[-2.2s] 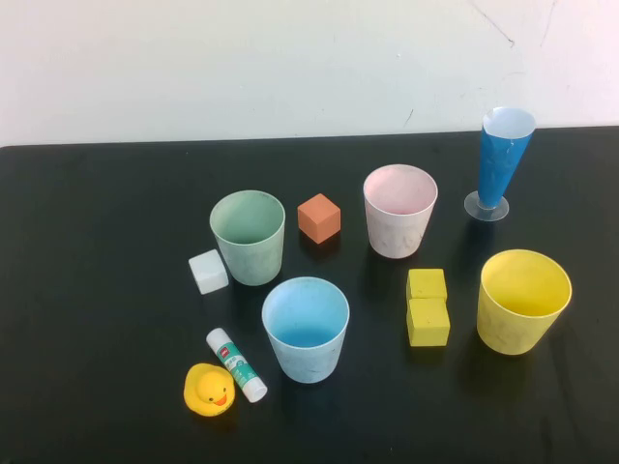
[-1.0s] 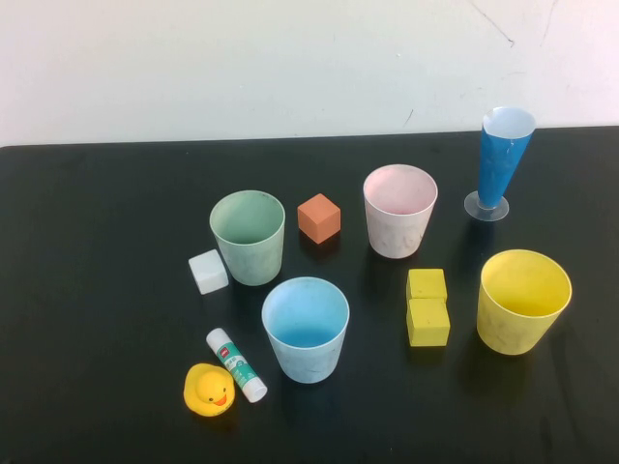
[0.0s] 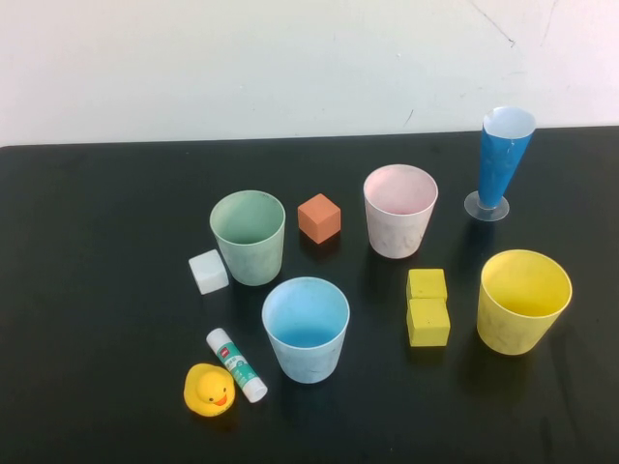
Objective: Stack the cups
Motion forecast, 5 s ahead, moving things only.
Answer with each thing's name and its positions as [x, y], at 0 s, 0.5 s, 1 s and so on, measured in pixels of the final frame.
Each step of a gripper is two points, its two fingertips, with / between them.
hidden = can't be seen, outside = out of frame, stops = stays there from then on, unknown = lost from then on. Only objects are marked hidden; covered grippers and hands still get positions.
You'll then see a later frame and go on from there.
green cup: [248, 237] [248, 237] [248, 237] [248, 237] [246, 235] [245, 224] [266, 227] [302, 292] [308, 310] stops
yellow cup: [522, 301] [522, 301] [522, 301] [522, 301] [522, 301] [522, 301] [522, 301] [522, 301] [522, 301] [522, 301] [502, 258]
robot's left gripper: outside outside outside [35, 187]/[36, 187] [143, 165]/[185, 177] [176, 187]/[179, 188] [228, 187]/[230, 189] [254, 230]/[256, 232] [244, 187]/[267, 207] [133, 60]/[134, 60] [6, 236]/[6, 236]
robot's right gripper: outside outside outside outside outside outside outside outside outside outside [542, 277]/[557, 239]

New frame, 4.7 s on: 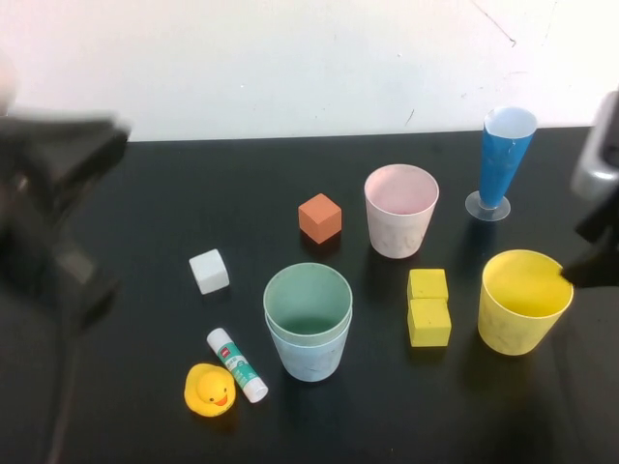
yellow cup: [522, 301] [488, 229] [455, 158] [423, 163] [402, 195] [409, 180] [366, 153] [327, 249] [309, 296] stops
pink cup: [399, 211] [399, 211] [399, 211] [400, 211] [400, 207] [398, 193] [353, 170] [321, 263] [309, 308] stops
robot's left gripper: [62, 137]/[63, 137] outside [25, 398]/[26, 399] [24, 403]/[25, 404] [30, 405]/[31, 405] [31, 406]/[31, 406] [31, 406]/[31, 406] [31, 406]/[31, 406] [31, 406]/[31, 407] [30, 401]/[31, 401] [29, 398]/[30, 398]
robot's right gripper: [571, 276]/[584, 239] [530, 292]/[539, 272] [484, 156]/[485, 153] [425, 144]/[426, 142] [404, 187]/[416, 161] [402, 182]/[405, 177] [323, 160]/[325, 152] [311, 244]/[313, 237] [299, 264]/[313, 228] outside outside

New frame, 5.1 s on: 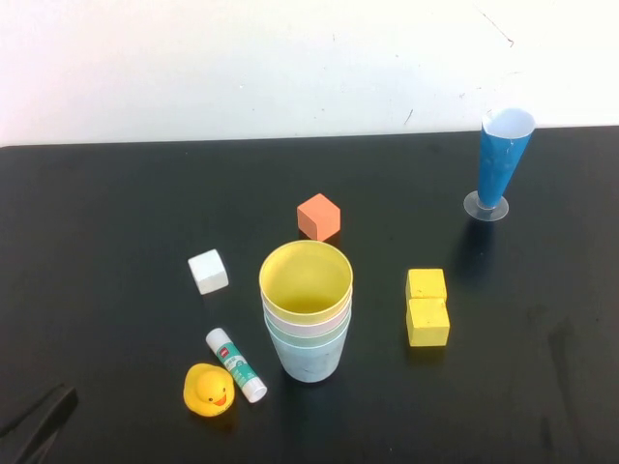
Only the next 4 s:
robot's left gripper: [29, 398]/[30, 398] [30, 399]/[30, 399] [18, 406]/[18, 406] outside outside stops

